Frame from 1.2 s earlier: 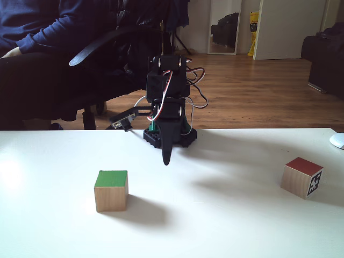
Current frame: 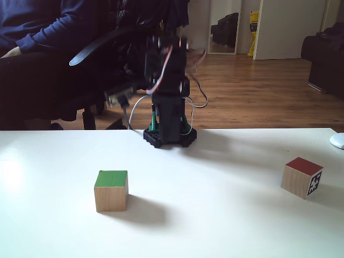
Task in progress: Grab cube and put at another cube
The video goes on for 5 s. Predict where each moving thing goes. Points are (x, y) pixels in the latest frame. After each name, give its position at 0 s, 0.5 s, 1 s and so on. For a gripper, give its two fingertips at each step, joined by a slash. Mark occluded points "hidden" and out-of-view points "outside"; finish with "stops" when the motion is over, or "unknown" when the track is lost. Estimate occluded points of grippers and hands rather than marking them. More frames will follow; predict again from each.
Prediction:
wooden cube with green top: (111, 191) (111, 191) (111, 191) (111, 191) (111, 191) (111, 190) (125, 173) (149, 145) (199, 121) (241, 114) (276, 118)
gripper: (165, 145)/(165, 144) (130, 137)/(129, 140) (119, 155)/(118, 170) (116, 167)/(112, 186) (111, 184)/(104, 210) (114, 188)/(111, 207) (113, 187)/(109, 202) (145, 151)/(146, 157) (197, 124)/(205, 127) (236, 115)/(250, 118) (271, 117)/(291, 122)

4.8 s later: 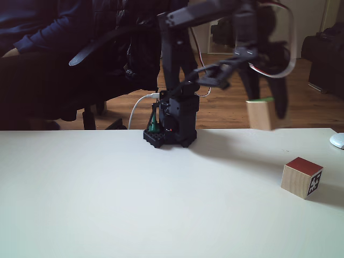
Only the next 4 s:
wooden cube with green top: (265, 113) (293, 124) (310, 146) (309, 150) (307, 153) (308, 154) (310, 156) stops
gripper: (260, 115)/(278, 119) (283, 123)/(304, 129) (299, 142)/(321, 151) (297, 146)/(319, 156) (296, 148)/(318, 159) (297, 150)/(319, 162) (299, 149)/(329, 164) (306, 131)/outside (238, 94)/(260, 90)

